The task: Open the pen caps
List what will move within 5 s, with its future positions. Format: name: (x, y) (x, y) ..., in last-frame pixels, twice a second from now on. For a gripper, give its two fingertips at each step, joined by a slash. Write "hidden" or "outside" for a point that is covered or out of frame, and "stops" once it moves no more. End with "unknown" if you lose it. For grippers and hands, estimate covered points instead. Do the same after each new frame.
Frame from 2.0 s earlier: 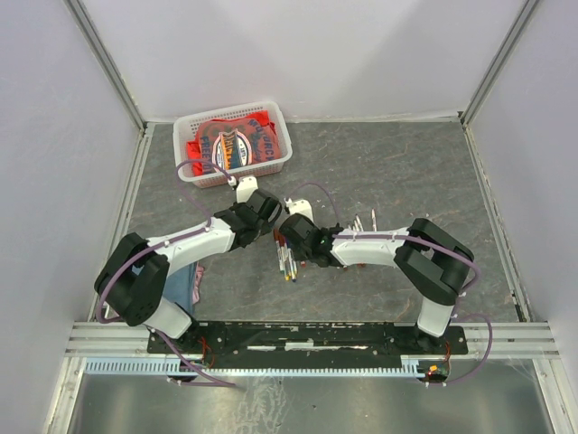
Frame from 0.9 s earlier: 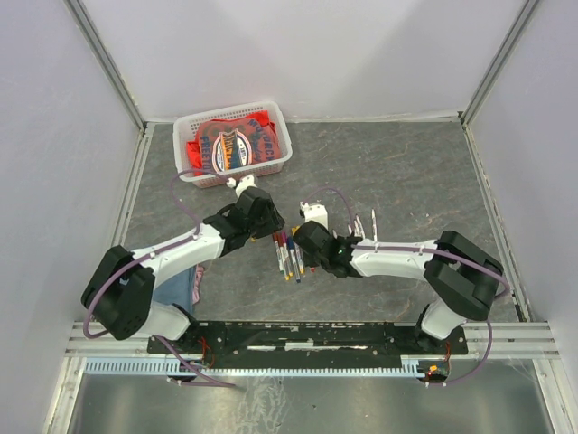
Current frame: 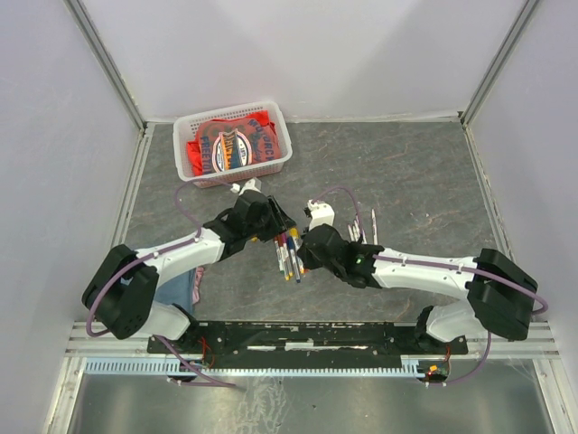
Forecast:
white marker with pink end: (299, 250) (294, 252) (292, 252) (291, 252) (294, 248) (296, 247) (298, 244) (308, 253) (320, 250) (331, 250) (332, 250)
yellow pen cap: (293, 232) (287, 236) (283, 235) (283, 234) (287, 230) (289, 229) (292, 227) (268, 207) (260, 215) hidden hidden
robot's left gripper: (284, 229)/(294, 223) (286, 228)/(292, 224) (287, 225)/(288, 224) (288, 223)/(289, 222) (292, 220)/(294, 219) (291, 220)/(293, 219) (293, 216)/(295, 215) (274, 192)/(276, 191) (257, 212)/(259, 211) (253, 225)/(256, 225) (253, 227)/(256, 227)
robot's right gripper: (300, 252)/(300, 252) (293, 251)/(293, 251) (292, 252)/(292, 252) (290, 251)/(293, 250) (290, 247)/(290, 247) (294, 246)/(294, 246) (296, 244)/(296, 244) (299, 257)/(299, 257) (321, 252)/(321, 252) (330, 253)/(331, 253) (329, 249)/(333, 248)

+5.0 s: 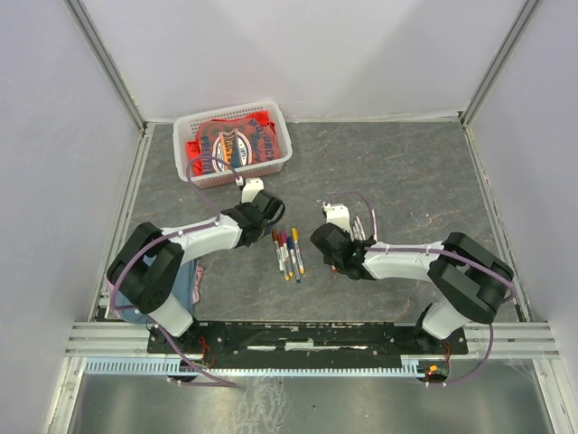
white marker with pink end: (331, 250) (333, 249) (338, 247) (349, 248) stops
robot's left gripper: (253, 227)/(256, 227) (251, 226)/(256, 225) (250, 225)/(255, 224) (250, 218)/(256, 217) (248, 216)/(258, 214) (250, 217)/(259, 215) (250, 218)/(261, 216) (255, 222)/(268, 220) (258, 224)/(272, 222) (261, 221)/(276, 218) (273, 222)/(286, 218)
robot's right gripper: (329, 249)/(333, 248) (334, 243)/(338, 243) (340, 240)/(345, 240) (333, 241)/(343, 239) (306, 249)/(315, 245) (296, 253)/(305, 249) (295, 251)/(301, 249) (294, 248)/(294, 248) (301, 251)/(301, 251) (306, 255)/(306, 255) (307, 252)/(307, 252)

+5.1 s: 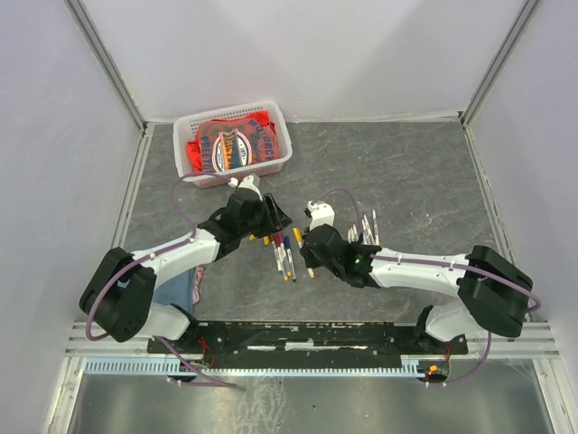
white marker with yellow end: (303, 252) (297, 251) (296, 251) (297, 251) (297, 247) (297, 248) (297, 250) (299, 249) (301, 245) (302, 241) (306, 241)
yellow pen cap: (297, 234) (288, 233) (288, 233) (289, 233) hidden hidden (290, 231) (292, 231) (294, 227) (295, 222) (297, 221)
robot's left gripper: (278, 225)/(291, 221) (288, 225)/(298, 220) (294, 226)/(295, 225) (295, 225)/(297, 224) (299, 229)/(301, 228) (295, 231)/(301, 228) (294, 227)/(296, 226) (297, 224)/(299, 223) (299, 222)/(301, 221) (295, 215)/(297, 214) (299, 215)/(300, 214)
robot's right gripper: (303, 250)/(303, 250) (294, 248)/(294, 248) (293, 246)/(293, 246) (295, 245)/(295, 245) (295, 241)/(295, 241) (295, 243)/(295, 243) (294, 244)/(294, 244) (295, 243)/(300, 242) (296, 242)/(296, 242) (298, 236)/(298, 236) (304, 237)/(304, 237)

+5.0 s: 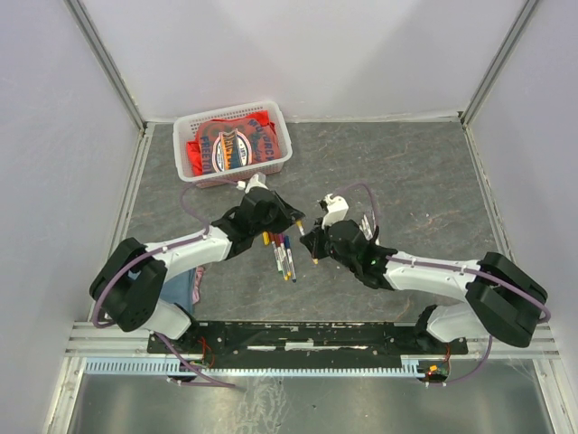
white marker with yellow end: (306, 241) (327, 259) (333, 253) (338, 247) stops
yellow pen cap: (297, 221) (277, 200) hidden hidden hidden hidden (261, 239) (261, 239) (261, 239) (261, 239) hidden
robot's left gripper: (299, 214)/(300, 213) (278, 195)/(279, 193) (257, 214)/(259, 213) (253, 227)/(255, 226) (252, 233)/(257, 232) (251, 231)/(257, 230) (251, 224)/(258, 222) (251, 226)/(258, 224) (251, 228)/(258, 226) (253, 228)/(259, 226) (260, 231)/(270, 228)
robot's right gripper: (305, 237)/(305, 237) (324, 256)/(324, 256) (330, 248)/(330, 248) (335, 242)/(337, 242) (334, 239)/(343, 239) (330, 231)/(341, 230) (297, 245)/(307, 241) (290, 254)/(300, 251) (288, 257)/(298, 254) (292, 262)/(300, 259) (300, 263)/(300, 263)

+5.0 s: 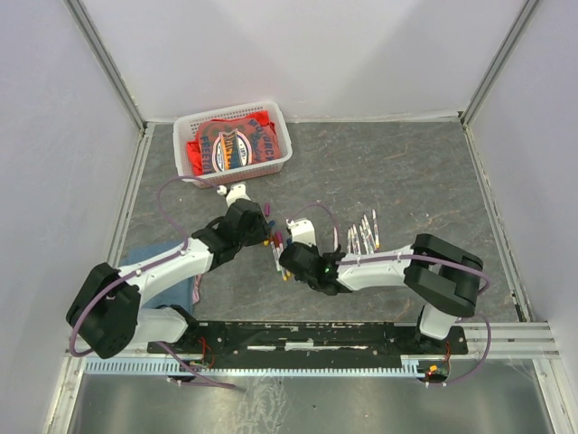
white marker with blue end: (295, 260) (295, 260) (294, 260) (292, 259) (293, 258) (296, 256) (298, 252) (300, 246) (305, 245) (312, 249) (327, 245)
blue pen cap: (289, 243) (288, 243) (287, 243) (285, 242) (286, 241) (289, 238) (291, 234) (293, 229) hidden hidden hidden
robot's left gripper: (259, 231)/(269, 228) (279, 234)/(288, 231) (287, 235)/(295, 232) (288, 235)/(291, 234) (291, 233)/(293, 232) (296, 231)/(298, 230) (296, 228)/(298, 227) (294, 218)/(297, 217) (298, 212)/(300, 212) (296, 189)/(298, 188) (281, 198)/(284, 198)
robot's right gripper: (299, 262)/(299, 262) (302, 263)/(302, 263) (293, 261)/(293, 261) (292, 260)/(292, 260) (294, 259)/(294, 259) (297, 256)/(297, 256) (298, 254)/(299, 254) (300, 246)/(301, 246) (304, 242)/(304, 242) (316, 258)/(316, 257) (325, 247)/(325, 247)

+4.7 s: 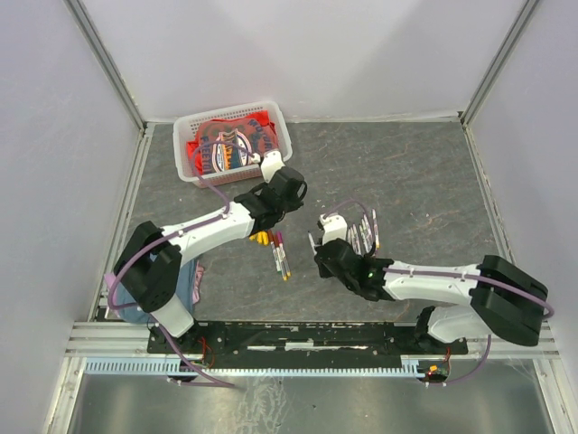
white marker with blue end: (316, 251) (337, 239) (346, 245) (349, 250) stops
robot's left gripper: (292, 196)/(295, 196) (267, 208)/(270, 207) (255, 225)/(257, 225) (250, 228)/(260, 227) (252, 227)/(263, 226) (255, 218)/(267, 216) (252, 221)/(264, 218) (246, 224)/(258, 220) (246, 223)/(258, 219) (248, 223)/(259, 219) (257, 228)/(269, 224)
robot's right gripper: (317, 256)/(317, 256) (336, 244)/(336, 244) (346, 249)/(346, 249) (348, 252)/(349, 252) (343, 248)/(354, 248) (317, 242)/(329, 240) (290, 253)/(300, 249) (283, 256)/(293, 253) (285, 256)/(294, 253) (286, 254)/(293, 253) (293, 255)/(293, 255)

